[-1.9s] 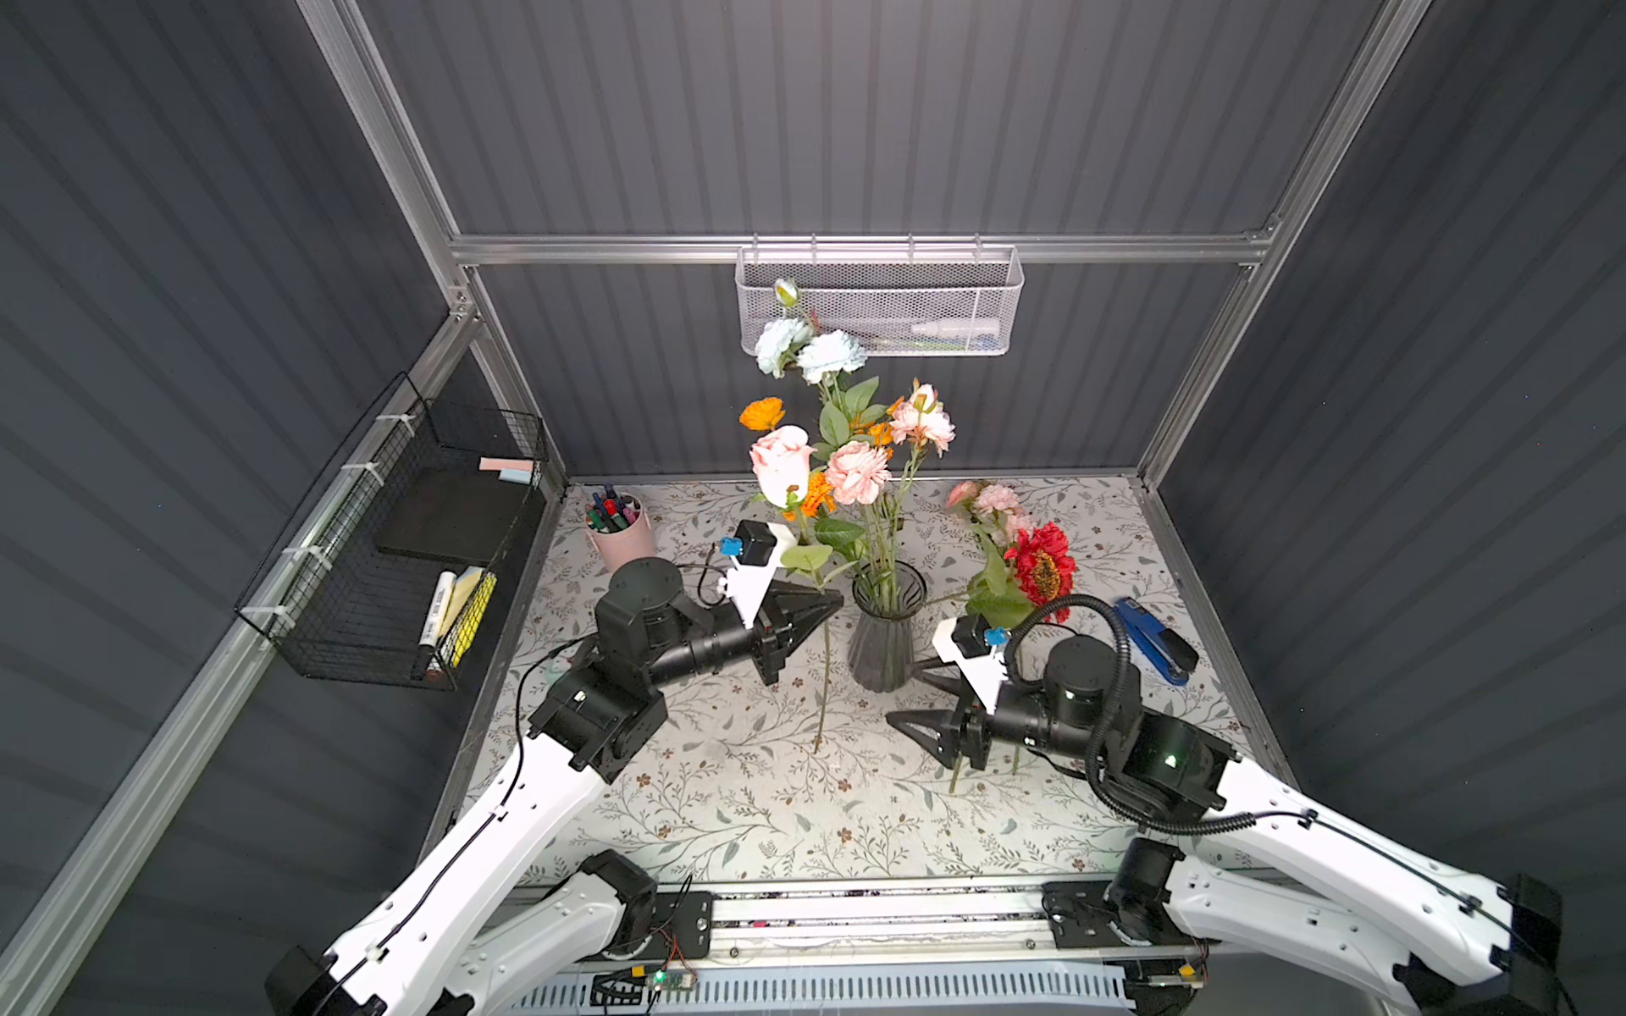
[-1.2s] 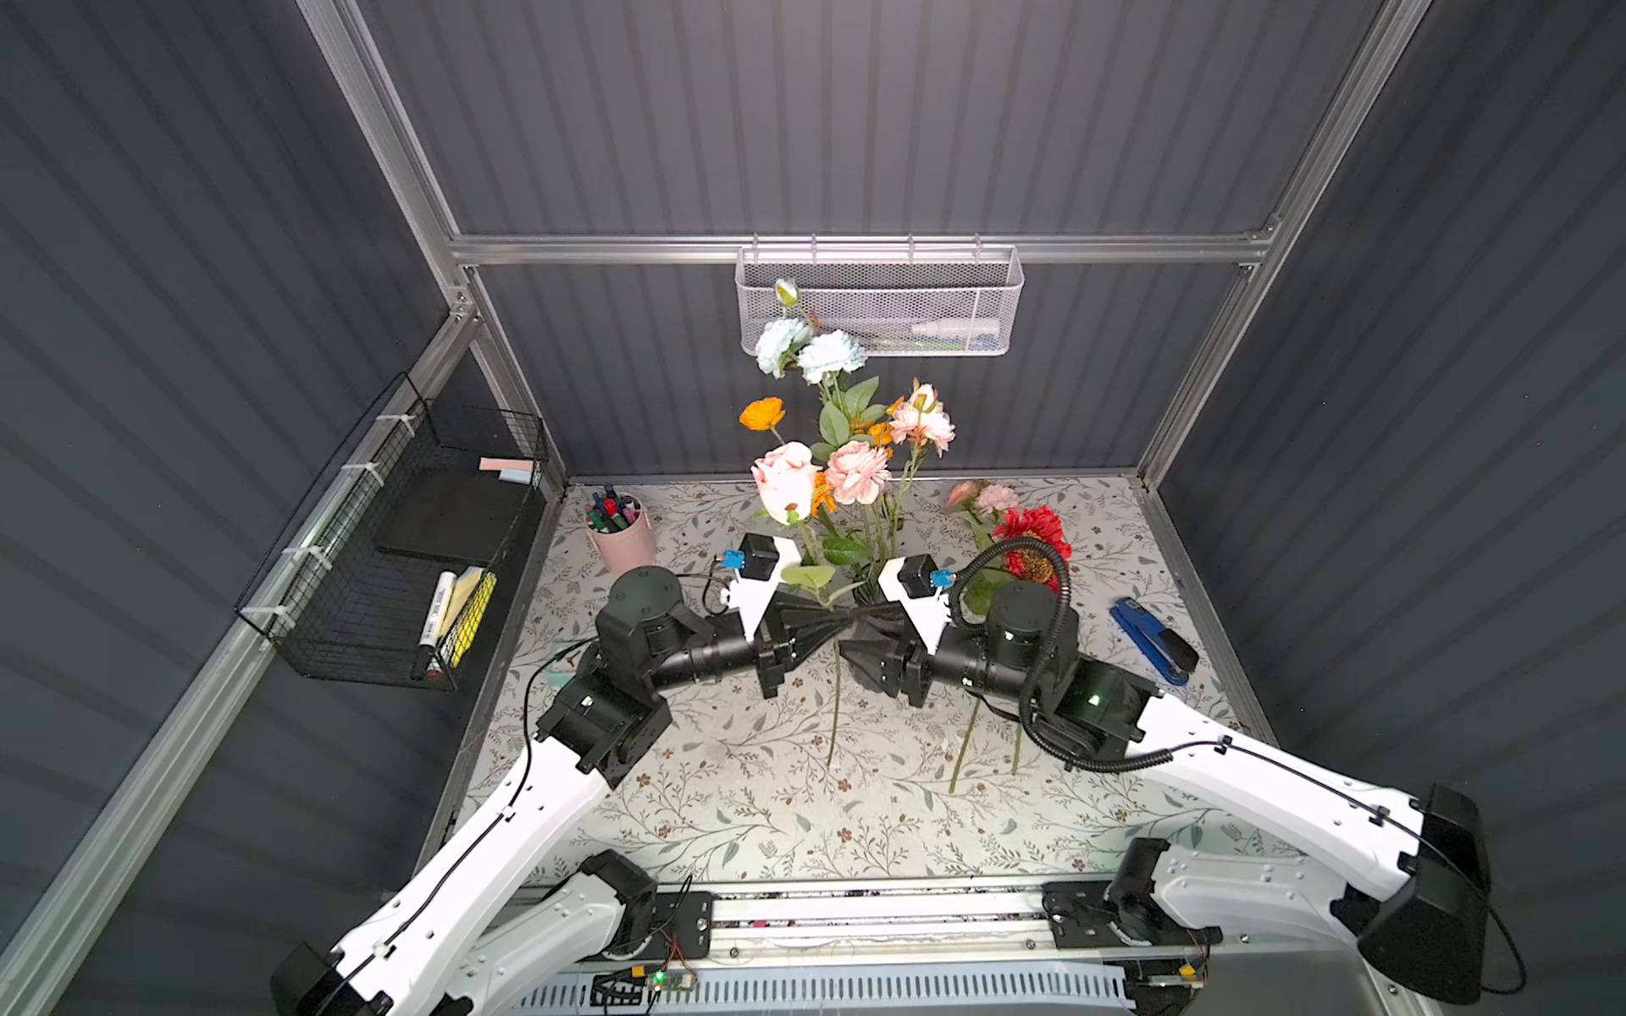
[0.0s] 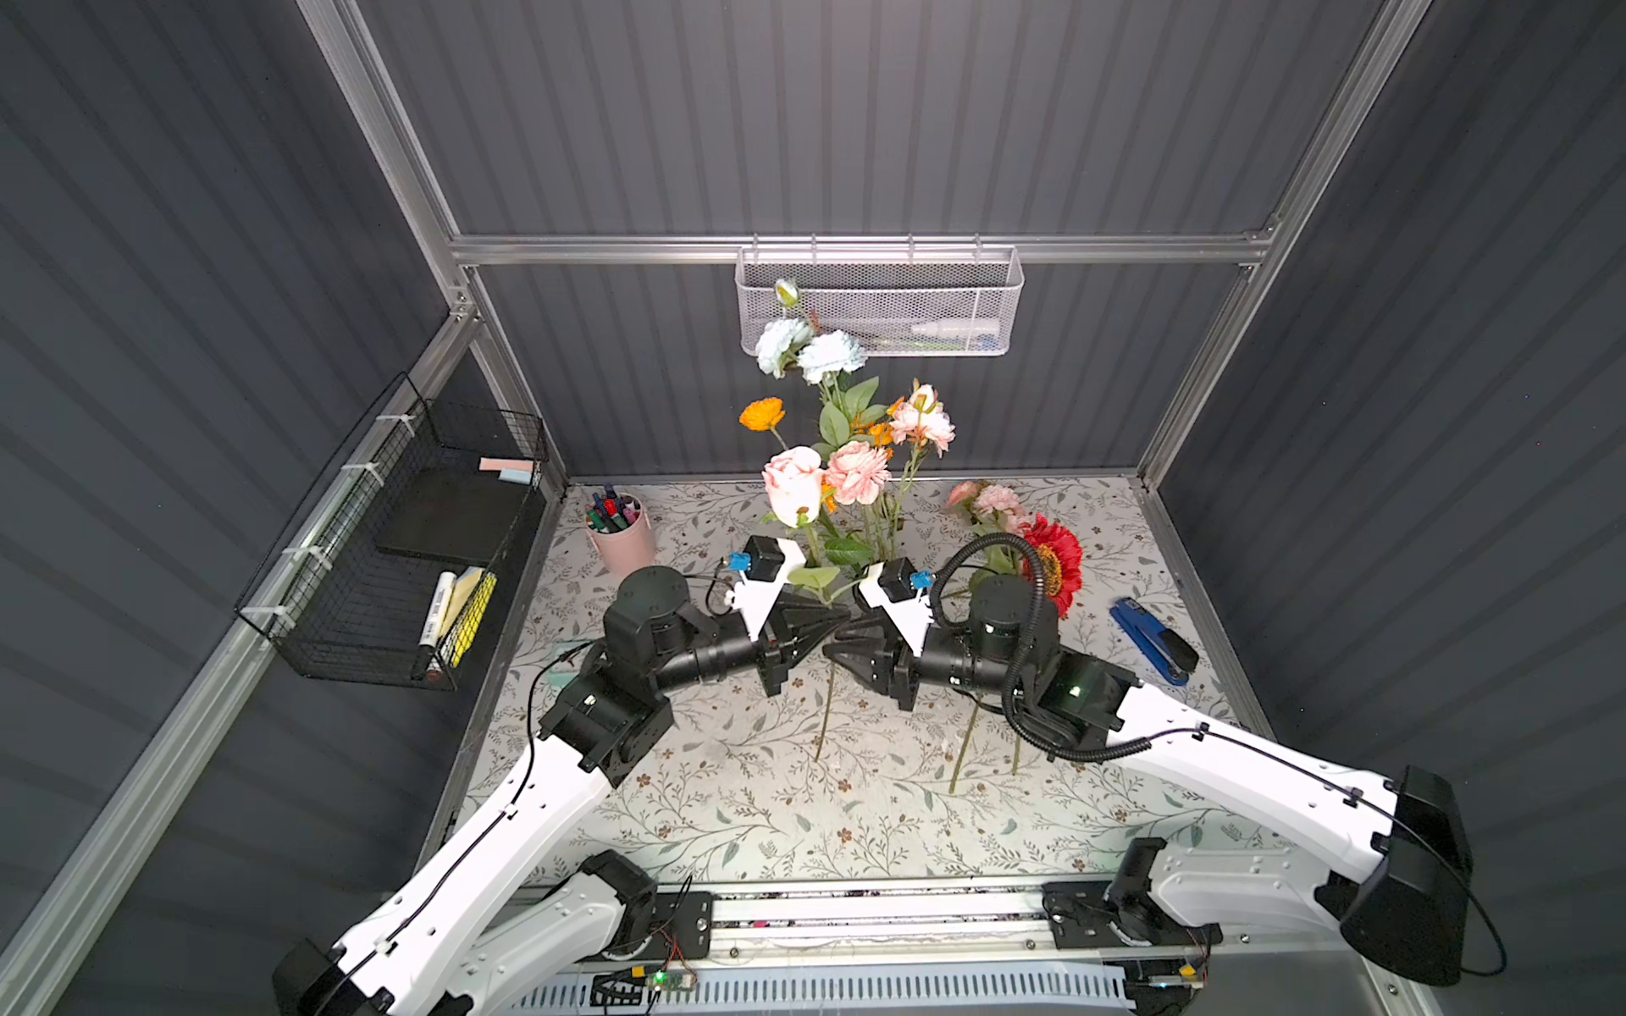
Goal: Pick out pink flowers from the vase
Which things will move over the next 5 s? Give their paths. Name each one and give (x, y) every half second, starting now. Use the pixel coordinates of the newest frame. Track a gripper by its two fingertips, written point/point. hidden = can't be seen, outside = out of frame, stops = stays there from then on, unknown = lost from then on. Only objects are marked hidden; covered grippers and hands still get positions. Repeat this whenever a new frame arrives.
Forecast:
pink rose: (810, 577) (813, 569) (851, 528) (982, 528) (1112, 528) (1080, 569) (1021, 597) (1011, 612) stops
robot's left gripper: (847, 611)/(849, 615) (844, 605)/(850, 615) (814, 603)/(842, 655) (815, 590)/(855, 654) (786, 571)/(839, 626) (794, 573)/(845, 625) (811, 578)/(860, 626) (821, 578)/(867, 625) (830, 580)/(873, 629) stops
robot's right gripper: (824, 651)/(831, 633) (825, 640)/(826, 637) (857, 607)/(859, 604) (1023, 578)/(1025, 576) (1124, 610)/(1128, 609) (1077, 623)/(1080, 623) (1018, 617)/(1020, 618) (1006, 623)/(1008, 624) (1007, 625)/(1009, 626) stops

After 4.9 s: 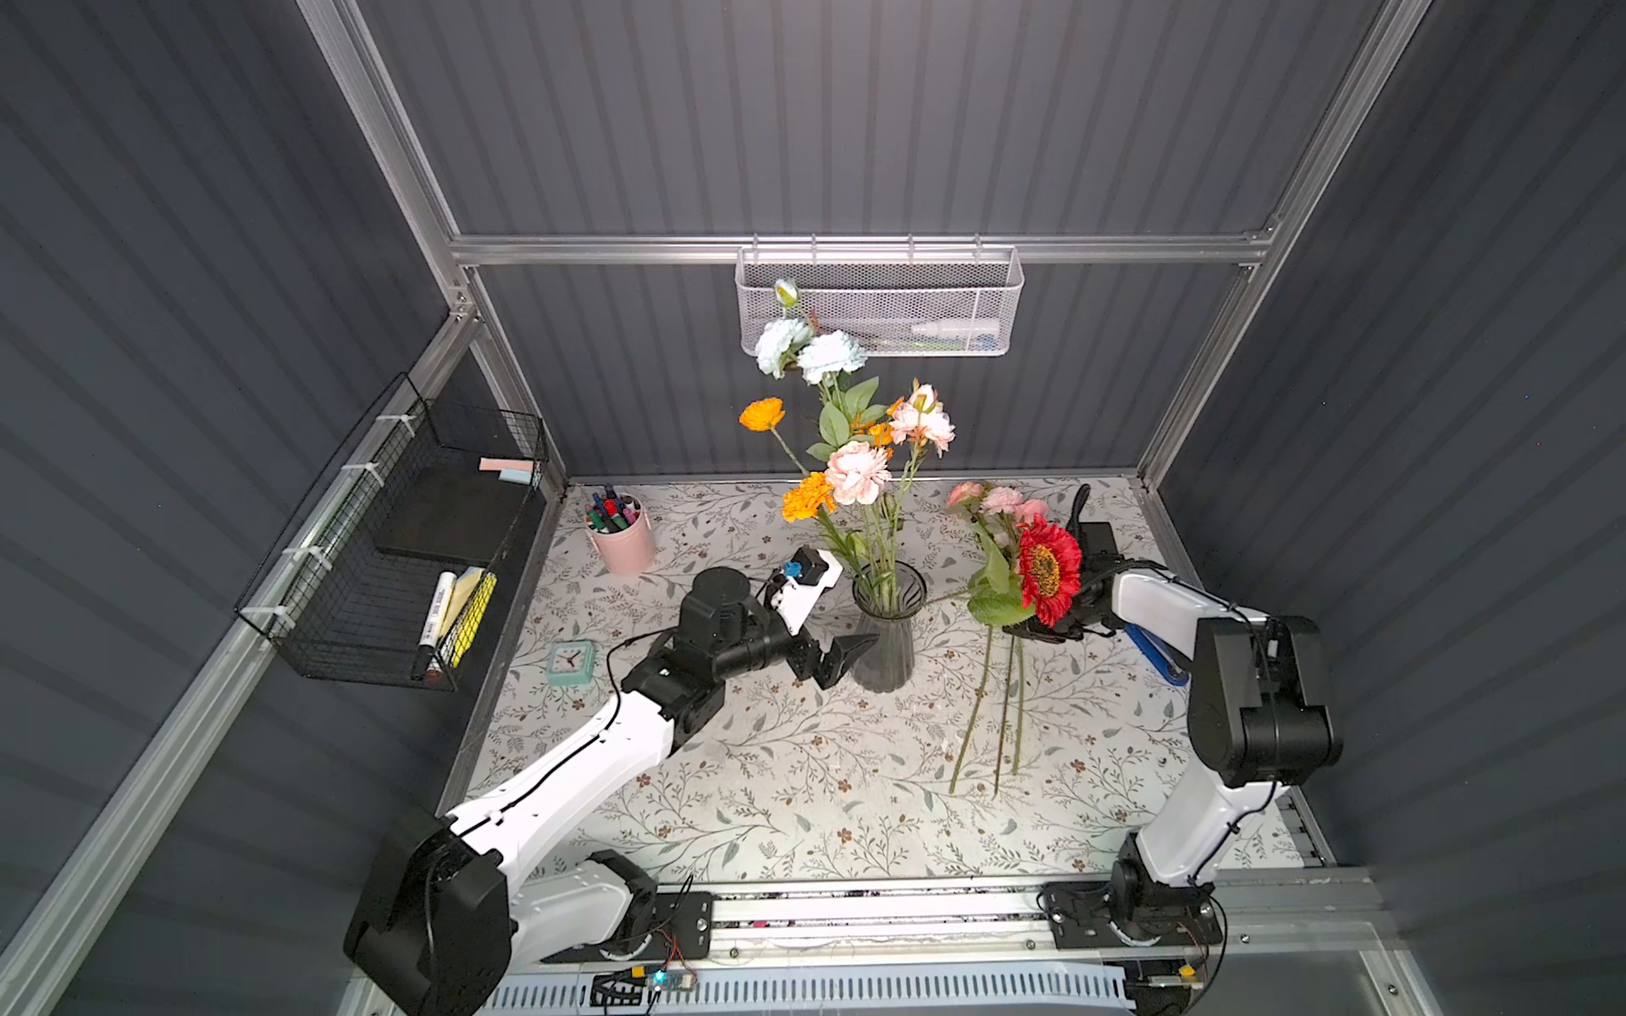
robot's left gripper: (837, 584)/(877, 637) (839, 582)/(877, 630) (854, 544)/(881, 572) (874, 540)/(896, 556) (883, 537)/(900, 548) (879, 543)/(896, 552) (877, 541)/(897, 550) (891, 538)/(909, 548) (897, 544)/(916, 555) (905, 552)/(914, 557) (909, 561)/(911, 562)
robot's right gripper: (1002, 629)/(1016, 631) (1004, 611)/(1041, 614) (986, 653)/(1034, 643) (987, 706)/(1027, 671) (976, 717)/(1012, 673) (969, 713)/(1006, 670) (967, 713)/(1004, 671) stops

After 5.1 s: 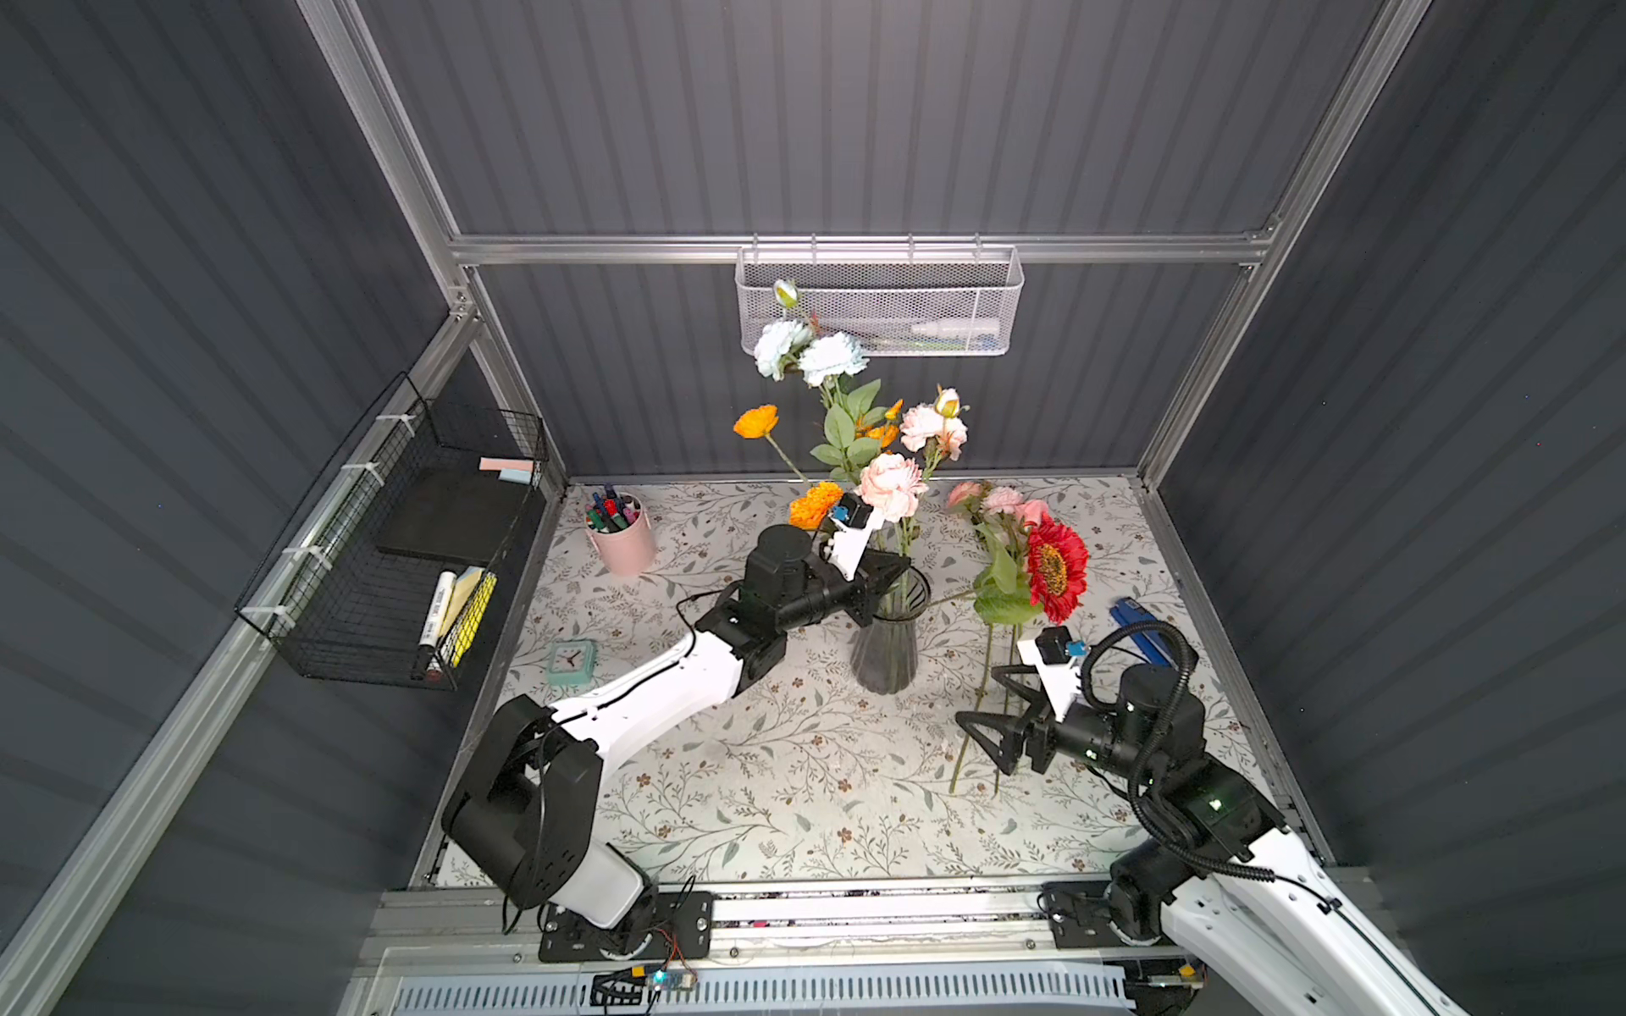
pink two-bloom peony stem: (910, 505) (914, 500) (919, 494) (918, 474) (913, 431) (843, 361) (777, 386) (840, 500) (869, 560) stops
robot's left gripper: (908, 561)/(910, 562) (904, 558)/(906, 560) (906, 547)/(908, 550) (909, 528)/(911, 531) (911, 487)/(913, 490) (885, 439)/(888, 442) (803, 465)/(806, 469) (843, 598)/(845, 602) (864, 643)/(865, 647) stops
robot's right gripper: (958, 716)/(992, 674) (957, 707)/(991, 662) (960, 705)/(995, 657) (964, 702)/(1001, 653) (982, 697)/(1025, 649) (1003, 708)/(1047, 655) (990, 765)/(1010, 693) (959, 788)/(961, 705) (880, 716)/(890, 660) (843, 691)/(849, 663) (844, 677)/(845, 672)

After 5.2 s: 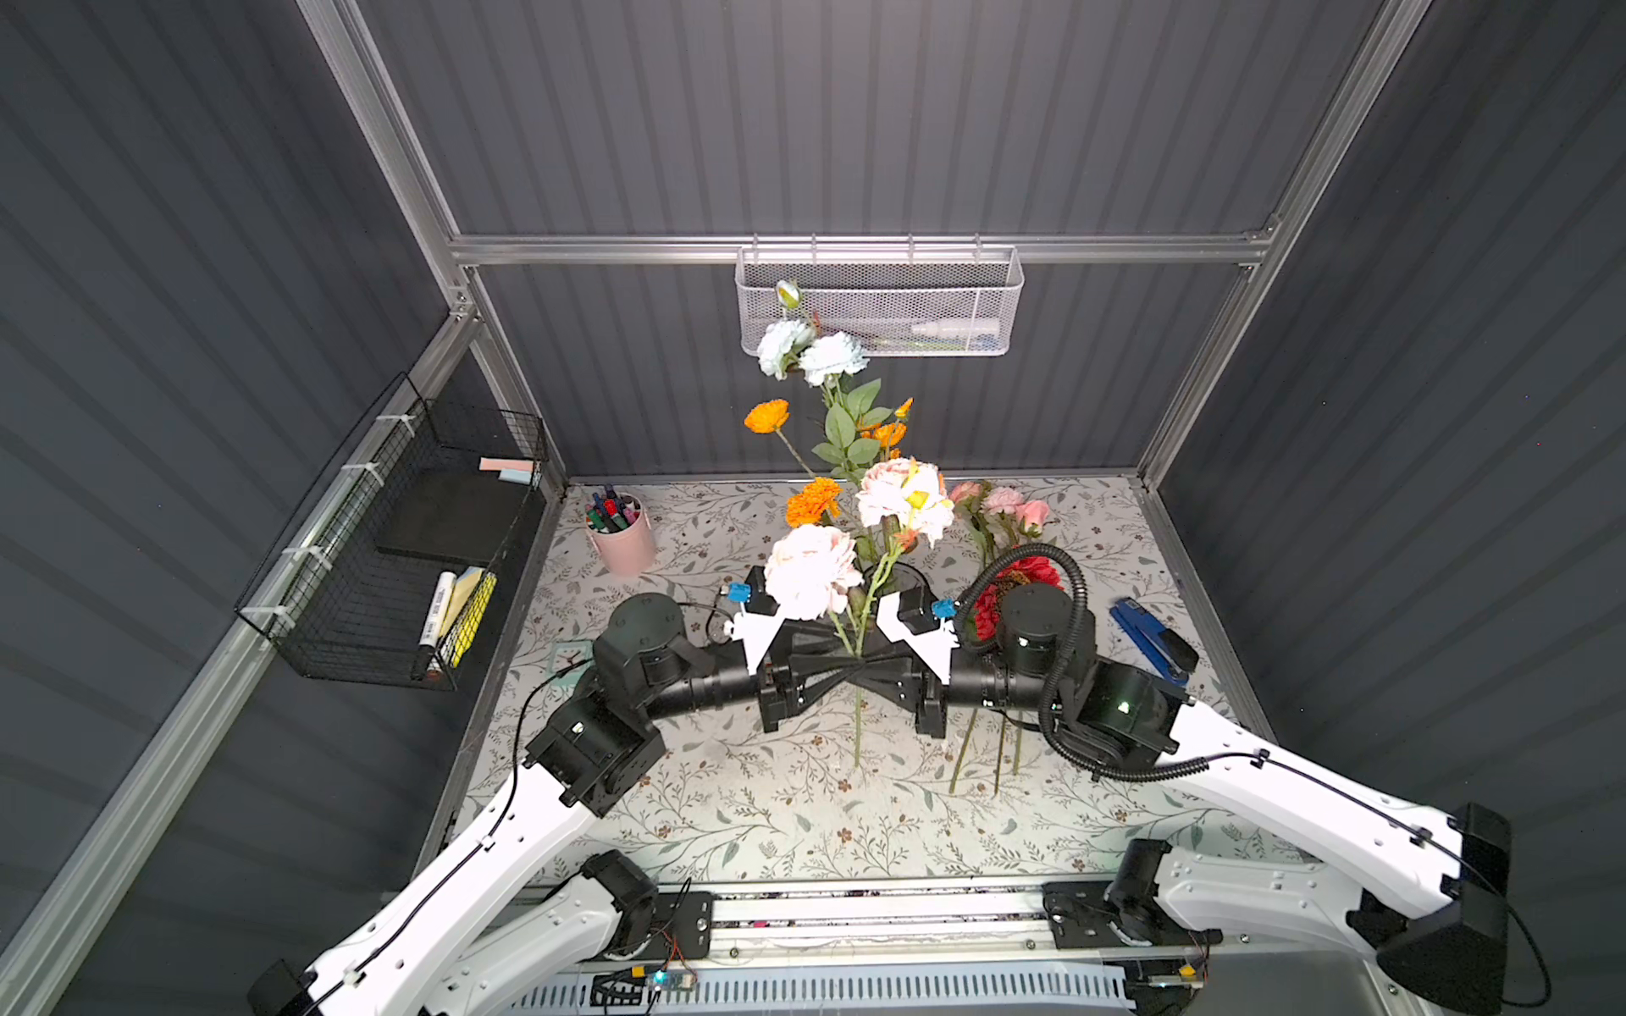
pink two-bloom peony stem: (861, 569) (890, 531) (1021, 500) (1097, 503) (1110, 518) (1061, 544) (1026, 563) (1011, 576) (1003, 589) stops
robot's left gripper: (853, 636)/(863, 663) (822, 609)/(856, 686) (820, 598)/(860, 669) (821, 594)/(862, 663) (823, 587)/(868, 651) (820, 584)/(869, 641) (833, 587)/(880, 639) (846, 588)/(889, 643) stops
robot's right gripper: (844, 675)/(845, 670) (852, 647)/(854, 641) (958, 616)/(960, 611) (1093, 622)/(1097, 619) (1101, 615)/(1106, 615) (1034, 615)/(1038, 615) (1007, 624)/(1010, 624) (997, 618)/(1001, 618) stops

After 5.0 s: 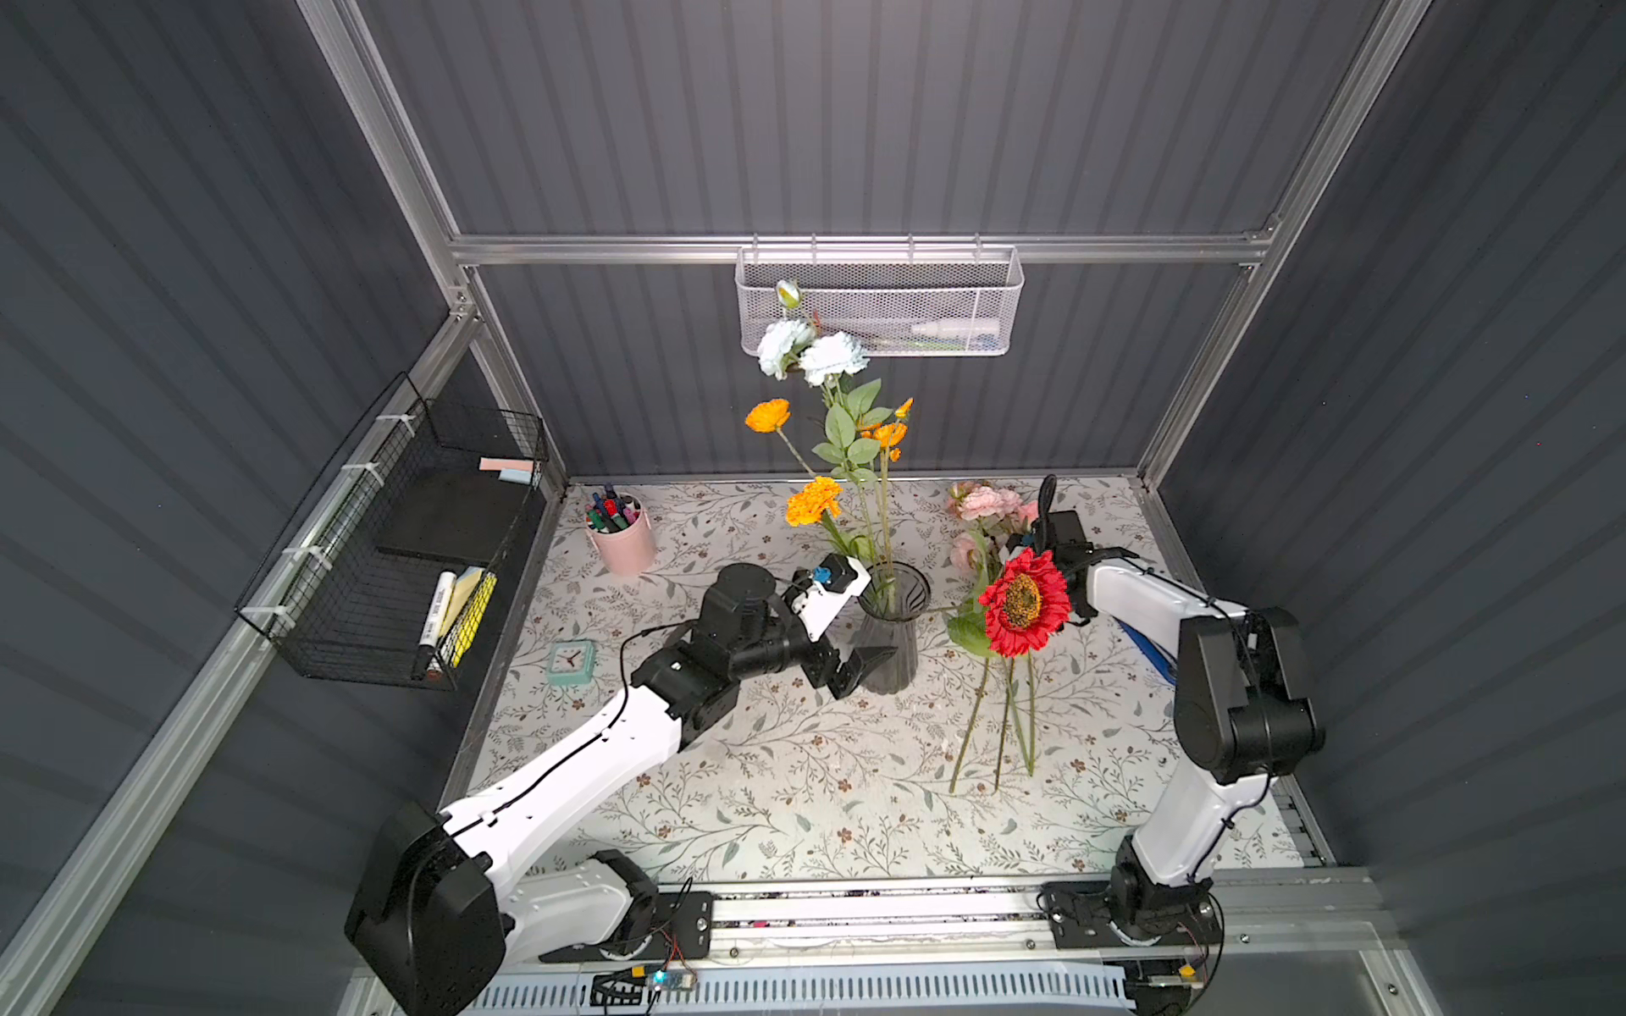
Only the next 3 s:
robot's left gripper: (855, 592)/(894, 650) (841, 579)/(885, 637) (665, 574)/(732, 575) (640, 592)/(702, 584) (624, 588)/(685, 582) stops
robot's right gripper: (985, 622)/(1000, 624) (991, 603)/(1043, 605) (1036, 618)/(1087, 639) (1058, 617)/(1114, 638) (1065, 604)/(1124, 616) (1034, 611)/(1093, 612) (1034, 610)/(1093, 611)

